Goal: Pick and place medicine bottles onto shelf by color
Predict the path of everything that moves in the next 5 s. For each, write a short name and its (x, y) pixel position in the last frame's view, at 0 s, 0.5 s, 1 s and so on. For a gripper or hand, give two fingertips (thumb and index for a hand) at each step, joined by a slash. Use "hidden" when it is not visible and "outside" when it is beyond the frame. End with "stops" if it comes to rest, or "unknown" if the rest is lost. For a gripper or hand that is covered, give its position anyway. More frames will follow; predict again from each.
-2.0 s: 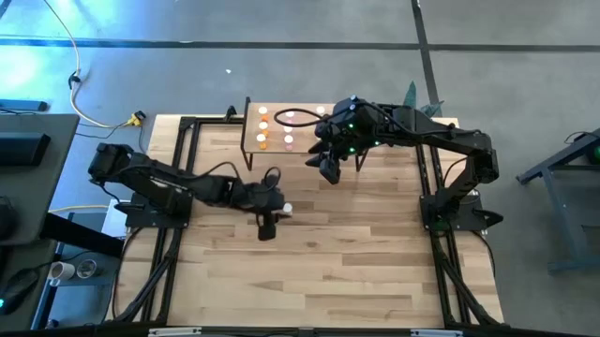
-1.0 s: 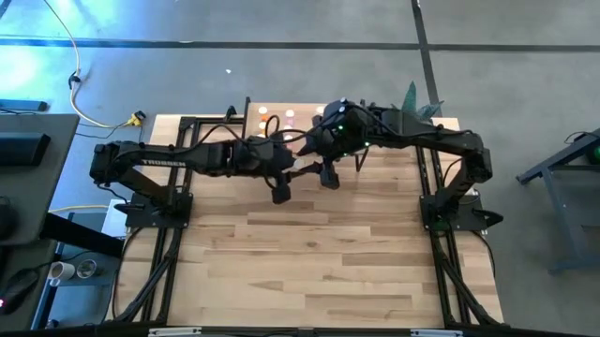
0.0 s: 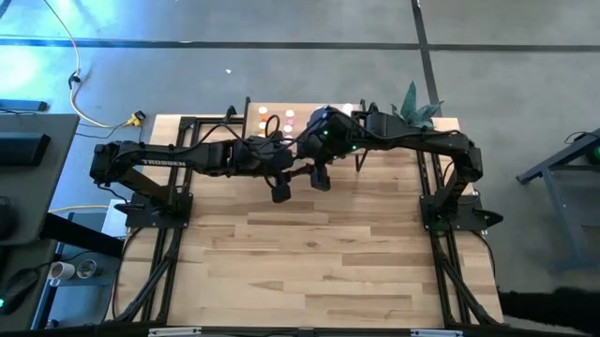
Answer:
yellow medicine bottle with white cap: (299, 166) (299, 166) (302, 163) (320, 137) stops
robot's left gripper: (304, 164)/(305, 171) (304, 164)/(305, 171) (303, 161)/(305, 173) (299, 150)/(304, 165) (295, 140)/(301, 155) (280, 123)/(288, 137) (257, 111)/(265, 123) (251, 95)/(260, 106) stops
robot's right gripper: (296, 173)/(295, 161) (295, 171)/(295, 163) (298, 168)/(298, 160) (312, 144)/(313, 137) (350, 103)/(353, 95) (335, 122)/(337, 117) (317, 143)/(319, 137) (314, 145)/(317, 139) (314, 146)/(316, 141) (314, 142)/(317, 137) (315, 140)/(317, 135)

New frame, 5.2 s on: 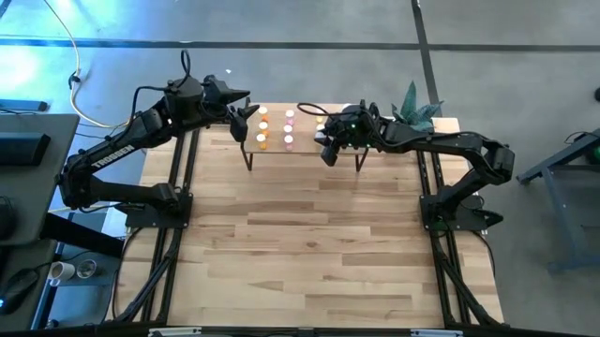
robot's right gripper: (315, 139)/(318, 134) (315, 138)/(318, 133) (316, 141)/(319, 136) (315, 142)/(319, 137) (315, 143)/(319, 138) (315, 144)/(320, 137) (315, 143)/(319, 136) (313, 139)/(317, 132) (316, 135)/(320, 128) (330, 152)/(332, 145) (321, 163)/(322, 155)

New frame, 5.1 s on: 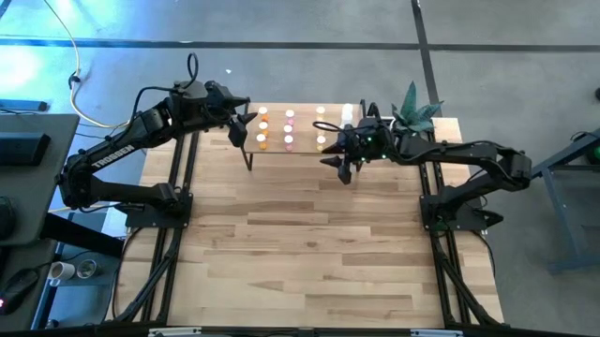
hand on the right: outside outside outside outside outside outside outside (591, 26)/(584, 27) (565, 41)/(559, 41) (523, 66)/(517, 64) outside
robot's left gripper: (249, 101)/(257, 113) (249, 101)/(257, 113) (249, 101)/(257, 113) (248, 102)/(256, 114) (234, 113)/(241, 125) (236, 133)/(240, 146) (233, 156)/(233, 170) (233, 166)/(233, 179) (239, 174)/(239, 184) (239, 176)/(239, 181) (239, 177)/(239, 177)
robot's right gripper: (320, 162)/(321, 154) (316, 162)/(318, 154) (317, 156)/(319, 148) (316, 158)/(319, 151) (308, 157)/(310, 149) (303, 144)/(307, 136) (312, 116)/(317, 107) (316, 112)/(321, 104) (356, 102)/(361, 93) (372, 132)/(377, 124) (372, 163)/(376, 157)

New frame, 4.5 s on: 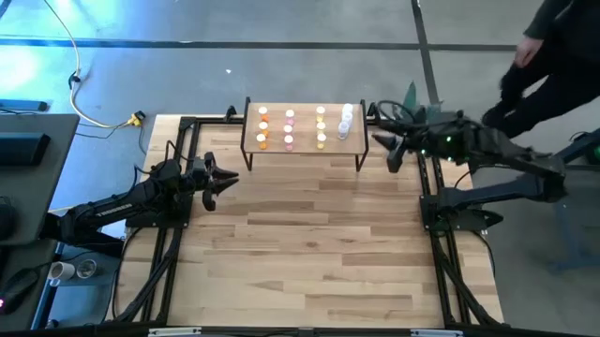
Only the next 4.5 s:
robot's right gripper: (372, 132)/(377, 124) (372, 163)/(376, 157) (373, 178)/(375, 172) stops

